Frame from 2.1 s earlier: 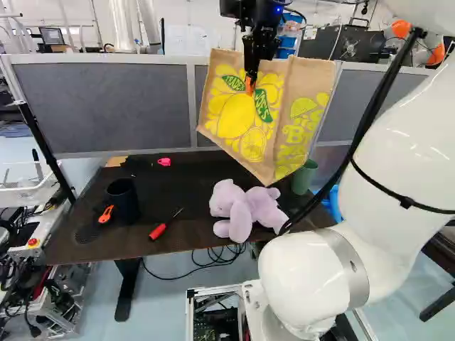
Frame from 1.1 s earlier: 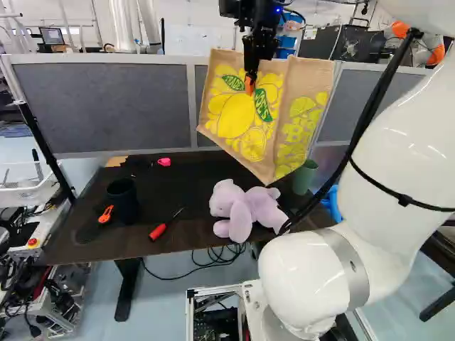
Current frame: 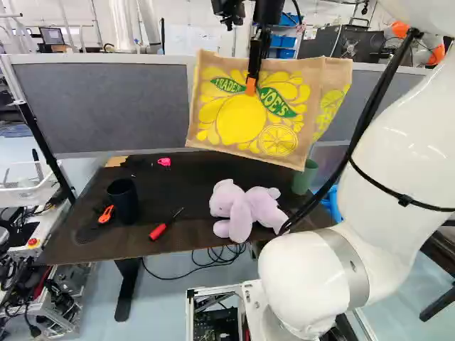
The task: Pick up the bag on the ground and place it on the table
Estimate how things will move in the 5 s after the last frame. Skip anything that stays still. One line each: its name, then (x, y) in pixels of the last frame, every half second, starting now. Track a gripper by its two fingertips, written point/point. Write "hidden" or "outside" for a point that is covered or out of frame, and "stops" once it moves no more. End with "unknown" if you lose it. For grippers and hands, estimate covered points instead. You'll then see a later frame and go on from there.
burlap tote bag with lemon print: (266, 108) (262, 106) (257, 106) (257, 106) (256, 105) (255, 104) (252, 101) (247, 102) (240, 107) (233, 113) (226, 119)
robot's right gripper: (250, 94)/(250, 93) (249, 94)/(250, 93) (249, 94)/(249, 93) (249, 94)/(249, 93) (249, 93)/(249, 93) (247, 92)/(247, 91) (245, 90)/(245, 89) (242, 89)/(242, 88) (237, 96)/(237, 96) (229, 102)/(229, 102) (223, 109)/(222, 109)

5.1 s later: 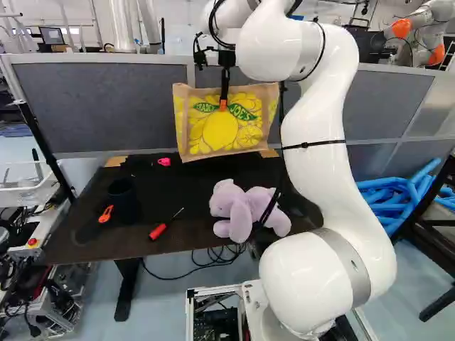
burlap tote bag with lemon print: (225, 121) (218, 127) (214, 135) (215, 142) (217, 145) stops
robot's right gripper: (221, 110)/(221, 110) (215, 116)/(215, 116) (211, 123)/(211, 122) (211, 133)/(211, 133) (211, 137)/(211, 137) (211, 138)/(210, 132) (211, 134)/(210, 126) (212, 128)/(211, 120) (213, 121)/(212, 114) (214, 113)/(212, 106) (214, 105)/(212, 97)

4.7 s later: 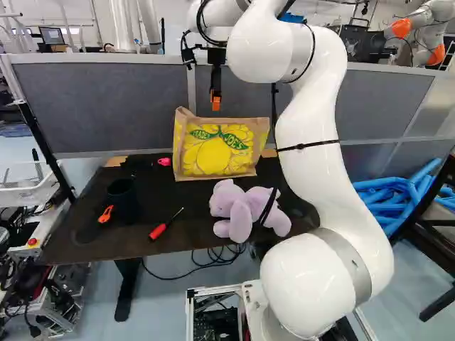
burlap tote bag with lemon print: (218, 146) (218, 146) (218, 144) (216, 140) (215, 136) (214, 129) (212, 123) (211, 118) (210, 114) stops

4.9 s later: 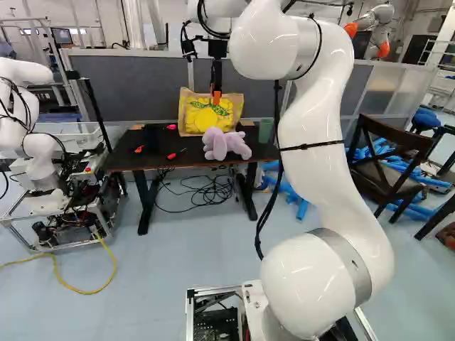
robot's right gripper: (214, 104)/(212, 96) (214, 106)/(213, 97) (214, 109)/(215, 98) (214, 114)/(219, 101) (215, 120)/(225, 105) (217, 127)/(232, 111) (220, 133)/(240, 118) (224, 139)/(248, 127) (228, 144)/(255, 136) (231, 148)/(261, 143) (234, 151)/(264, 149)

